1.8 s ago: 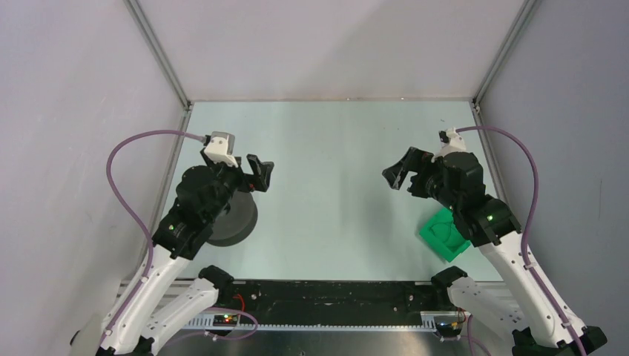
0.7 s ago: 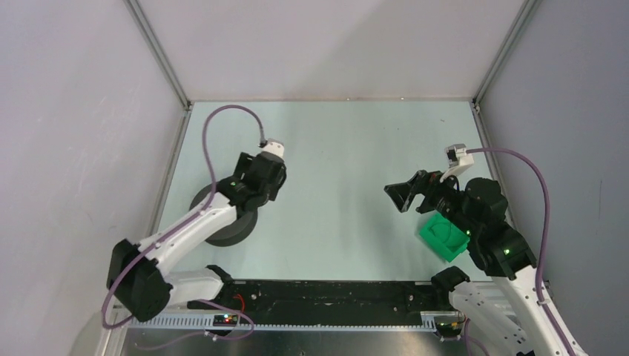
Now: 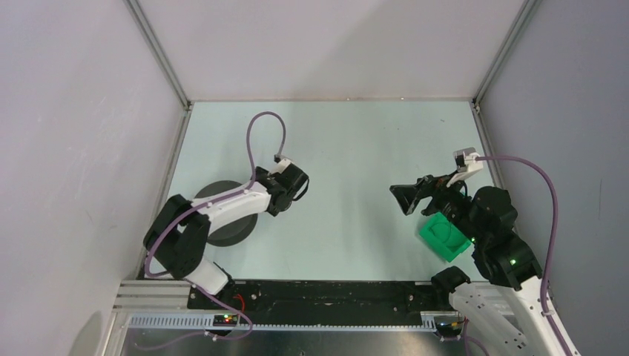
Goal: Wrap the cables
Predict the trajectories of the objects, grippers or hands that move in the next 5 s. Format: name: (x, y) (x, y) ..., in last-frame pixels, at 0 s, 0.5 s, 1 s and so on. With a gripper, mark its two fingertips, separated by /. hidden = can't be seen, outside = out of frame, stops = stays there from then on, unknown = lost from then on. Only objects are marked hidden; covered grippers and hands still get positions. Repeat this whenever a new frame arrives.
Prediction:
dark grey spool: (225, 213) (224, 212) (229, 208) (290, 198) stops
thin dark cable: (449, 231) (449, 231) (449, 231) (449, 231) (449, 231) (449, 231) (449, 231) (449, 231) (454, 232) (455, 230) (471, 202)
robot's left gripper: (243, 192)/(260, 199) (243, 194)/(252, 199) (248, 190)/(248, 190) (280, 176)/(280, 176) (284, 174)/(294, 177) (276, 183)/(287, 187) (271, 181)/(283, 186) stops
robot's right gripper: (392, 186)/(416, 179) (396, 185)/(422, 178) (397, 184)/(423, 178) (394, 187)/(419, 186) (406, 185)/(429, 193) (443, 199)/(456, 211) (449, 215)/(455, 226) (456, 218)/(458, 231) (453, 219)/(453, 231) (453, 223)/(453, 223) (488, 182)/(488, 182)

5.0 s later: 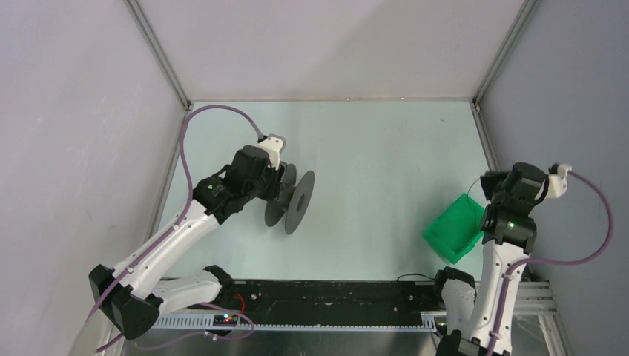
thin dark cable: (473, 199) (462, 131) (442, 111) (364, 159) (332, 182) (328, 186) (327, 188) (323, 192) (316, 195) (311, 195) (307, 191)
robot's left gripper: (269, 182)/(282, 186) (268, 181)/(281, 186) (266, 180)/(279, 185) (260, 168)/(277, 173) (278, 166)/(294, 180) (300, 174)/(310, 193) (308, 184)/(308, 184) (302, 191)/(302, 191) (268, 180)/(282, 187) (259, 175)/(276, 182) (268, 164)/(283, 175)
robot's right gripper: (490, 173)/(490, 173) (471, 103)/(471, 103) (460, 54)/(460, 54) (360, 145)/(360, 145) (334, 168)/(334, 168) (320, 188)/(320, 188) (321, 188)/(321, 188) (328, 180)/(328, 180) (316, 159)/(316, 159) (298, 165)/(298, 165) (290, 164)/(290, 164)

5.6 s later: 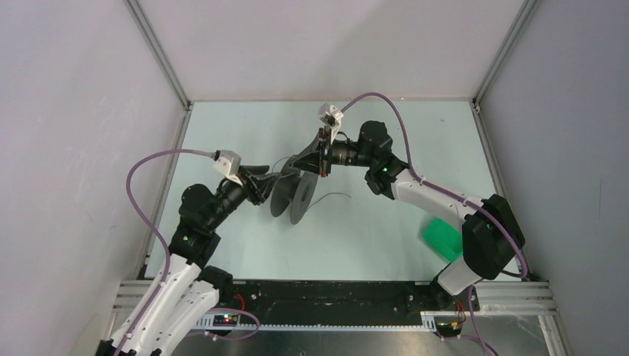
dark grey spool: (295, 189) (295, 189) (295, 189) (295, 189) (293, 188) (287, 186) (273, 179) (265, 176) (268, 175) (270, 182) (278, 197)
thin dark cable: (303, 187) (305, 192) (307, 194) (309, 195) (310, 195) (307, 197) (301, 204) (292, 202) (292, 196) (307, 195) (328, 183)
robot's left gripper: (270, 166)/(279, 172) (270, 167)/(281, 171) (272, 177)/(284, 180) (274, 183)/(285, 186) (279, 184)/(279, 184) (273, 185)/(273, 185) (256, 174)/(256, 174) (248, 177)/(248, 177) (250, 175)/(250, 175) (253, 178)/(253, 178) (263, 192)/(263, 192)
robot's right gripper: (289, 163)/(289, 163) (291, 172)/(291, 172) (292, 176)/(292, 176) (294, 180)/(294, 180) (294, 180)/(294, 180) (305, 179)/(310, 172) (319, 210)/(326, 197) (300, 220)/(305, 204) (284, 216)/(289, 199) (303, 196)/(303, 196) (344, 158)/(344, 158)

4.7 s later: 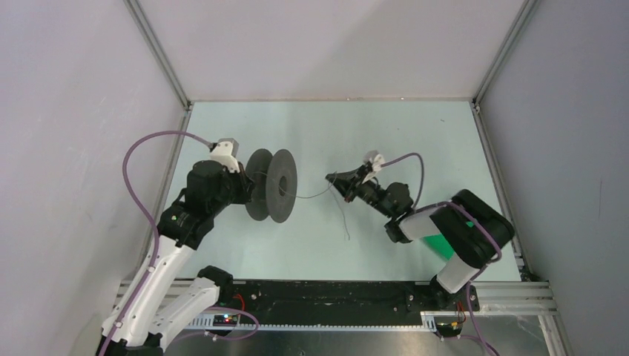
dark grey spool: (271, 185) (284, 204) (291, 202) (286, 173) (267, 161) (260, 159) (265, 169) (277, 185) (284, 190) (285, 198) (277, 202)
thin dark cable: (314, 195) (337, 174) (343, 167) (342, 185) (321, 206) (304, 209) (291, 203) (285, 197) (292, 191) (297, 187) (300, 180)
robot's left gripper: (254, 183)/(254, 183) (268, 200)/(268, 200) (272, 190)/(272, 190) (265, 170)/(265, 170) (248, 164)/(248, 164) (241, 165)/(241, 165) (250, 172)/(250, 172) (264, 183)/(264, 183) (270, 187)/(270, 187) (272, 191)/(272, 191) (267, 193)/(267, 193)
robot's right gripper: (327, 174)/(327, 174) (353, 147)/(353, 147) (350, 156)/(350, 156) (340, 182)/(340, 182) (319, 211)/(319, 211) (312, 219)/(312, 219) (302, 201)/(302, 201) (297, 185)/(297, 185) (302, 180)/(303, 180) (311, 181)/(311, 181) (314, 173)/(314, 173)

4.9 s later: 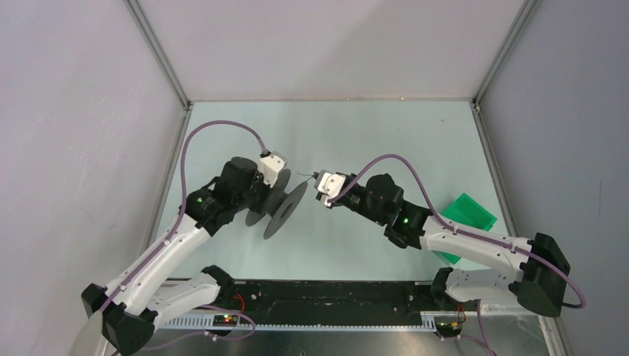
dark grey spool: (277, 203) (279, 201) (289, 192) (296, 180) (295, 172) (289, 161) (281, 150) (275, 144) (270, 143) (267, 143) (264, 144)
thin dark cable: (300, 180) (308, 179) (318, 178) hidden hidden (313, 208) (303, 198) hidden hidden hidden hidden
robot's left gripper: (267, 194)/(267, 194) (268, 194)/(268, 194) (269, 182)/(269, 182) (274, 169)/(274, 169) (269, 158)/(269, 158) (264, 154)/(264, 154) (255, 151)/(255, 151) (251, 149)/(251, 149) (249, 150)/(249, 150) (248, 153)/(248, 153) (245, 154)/(245, 154)
robot's right gripper: (314, 173)/(314, 173) (325, 164)/(325, 164) (332, 175)/(332, 175) (327, 178)/(327, 178) (321, 190)/(321, 190) (319, 194)/(319, 194) (308, 178)/(308, 178) (294, 165)/(294, 165) (294, 157)/(294, 157) (286, 158)/(286, 158) (277, 156)/(277, 156)

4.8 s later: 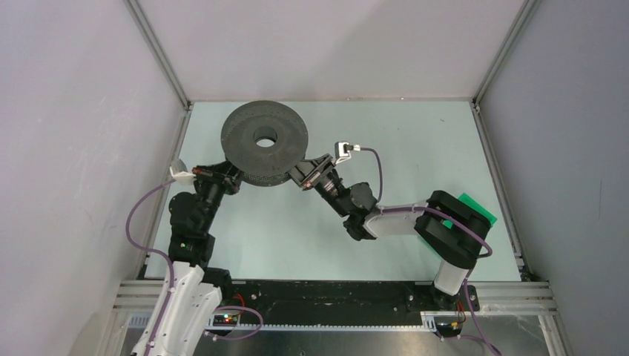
dark grey spool: (264, 144) (264, 144) (266, 145) (267, 147) (267, 147) (266, 145) (271, 146) (278, 148) (282, 150) stops
robot's left gripper: (247, 154)/(247, 154) (244, 153)/(244, 153) (248, 157)/(248, 157) (248, 157)/(248, 157) (250, 157)/(250, 157) (248, 155)/(248, 155) (250, 155)/(250, 155) (261, 155)/(261, 155) stops
robot's right gripper: (280, 158)/(280, 158) (275, 155)/(275, 155) (281, 162)/(281, 163) (293, 163)/(294, 165) (302, 165)/(303, 167) (310, 174)/(310, 175) (323, 171)/(326, 172) (341, 171)/(346, 164) (325, 169)/(328, 159) (324, 162)/(328, 153) (330, 162)/(334, 153)

